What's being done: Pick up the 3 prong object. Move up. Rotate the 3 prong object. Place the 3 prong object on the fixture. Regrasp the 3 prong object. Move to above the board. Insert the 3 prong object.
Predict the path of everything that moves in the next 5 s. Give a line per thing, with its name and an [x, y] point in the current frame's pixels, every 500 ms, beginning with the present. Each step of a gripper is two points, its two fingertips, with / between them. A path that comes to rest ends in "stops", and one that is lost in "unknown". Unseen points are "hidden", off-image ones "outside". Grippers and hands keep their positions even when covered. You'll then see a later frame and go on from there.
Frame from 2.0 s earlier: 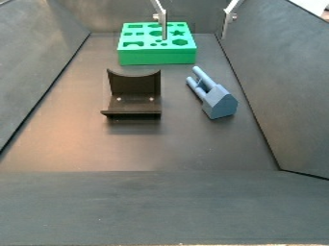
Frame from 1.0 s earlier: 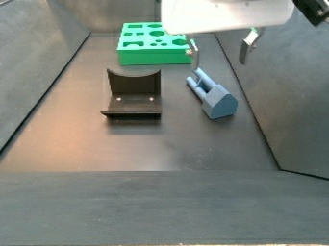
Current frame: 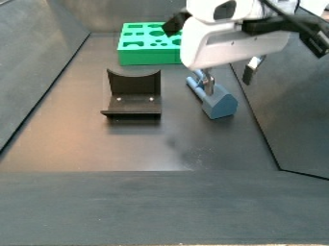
blue three-prong object: [212, 94] [213, 94] [215, 94] [218, 93] [216, 91] [218, 81] [217, 70] [208, 60] [213, 58] [218, 58] [226, 61]
gripper: [210, 93]/[242, 84] [209, 103]/[239, 94] [208, 113]/[237, 105] [217, 112]/[230, 109] [215, 111]/[228, 107] [216, 102]/[229, 99] [214, 91]/[229, 88] [202, 82]/[219, 79] [202, 81]/[220, 82] [202, 79]/[220, 83] [203, 78]/[219, 85]

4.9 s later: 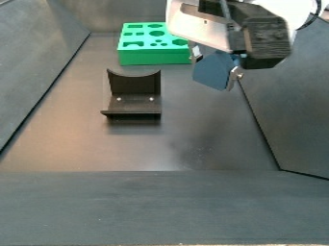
blue three-prong object: [225, 60] [230, 63] [236, 69] [242, 74] [242, 79] [240, 83] [234, 86] [225, 87] [220, 92] [215, 116] [212, 126]
gripper: [203, 78]/[220, 85] [205, 77]/[218, 86] [207, 76]/[215, 87] [210, 76]/[212, 87] [213, 77]/[208, 86] [216, 78]/[205, 85] [218, 79]/[203, 83] [220, 81]/[201, 82] [220, 87]/[201, 87] [215, 107]/[198, 107] [223, 113]/[186, 113]

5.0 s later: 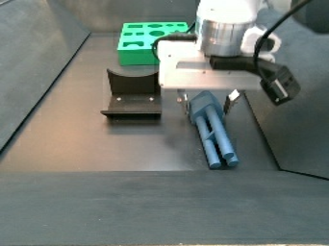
gripper: [223, 113]/[186, 113] [227, 95]/[188, 95] [233, 73]/[191, 74] [228, 75]/[194, 84] [223, 72]/[199, 87] [216, 70]/[207, 90] [210, 69]/[214, 92] [203, 69]/[222, 91] [197, 70]/[228, 90] [193, 73]/[232, 87] [191, 76]/[233, 83]

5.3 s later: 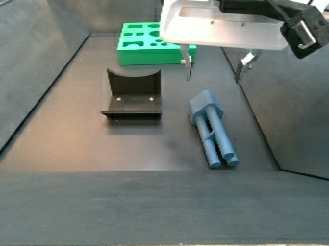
blue three-prong object: [212, 126] [212, 126] [213, 125] [214, 121] [215, 116] [220, 91] [225, 67] [226, 43] [201, 32] [176, 31] [157, 30]
gripper: [191, 78]/[233, 81] [191, 88]/[231, 90] [189, 106]/[227, 107] [194, 116]/[217, 117] [198, 105]/[215, 106] [200, 89]/[218, 90] [203, 66]/[223, 67] [208, 38]/[230, 40] [185, 31]/[204, 32] [163, 30]/[181, 31] [146, 26]/[164, 28]

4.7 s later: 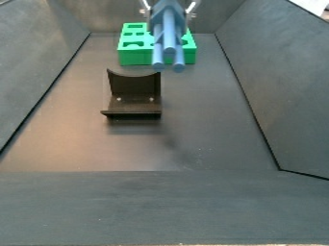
blue three-prong object: [168, 31] [150, 30] [138, 32] [135, 41] [137, 52] [137, 63] [135, 73] stops
gripper: [156, 30]/[174, 31] [140, 21]/[158, 23] [126, 18]/[144, 19] [126, 15]/[144, 15] [126, 14]/[145, 14] [128, 41]/[145, 41] [128, 54]/[144, 55] [121, 55]/[151, 56] [114, 35]/[152, 36] [109, 6]/[151, 7] outside

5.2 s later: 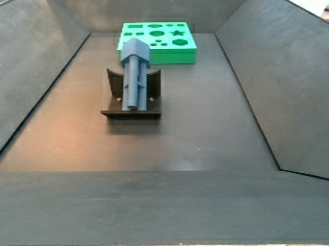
blue three-prong object: [135, 72] [135, 72] [135, 72] [135, 72] [135, 72] [135, 72] [135, 72] [135, 72] [136, 62] [137, 43] [139, 25]
gripper: outside outside outside outside outside outside [108, 3]/outside [112, 38]/[152, 35] [116, 63]/[152, 61] [128, 50]/[144, 49] [131, 22]/[148, 21]

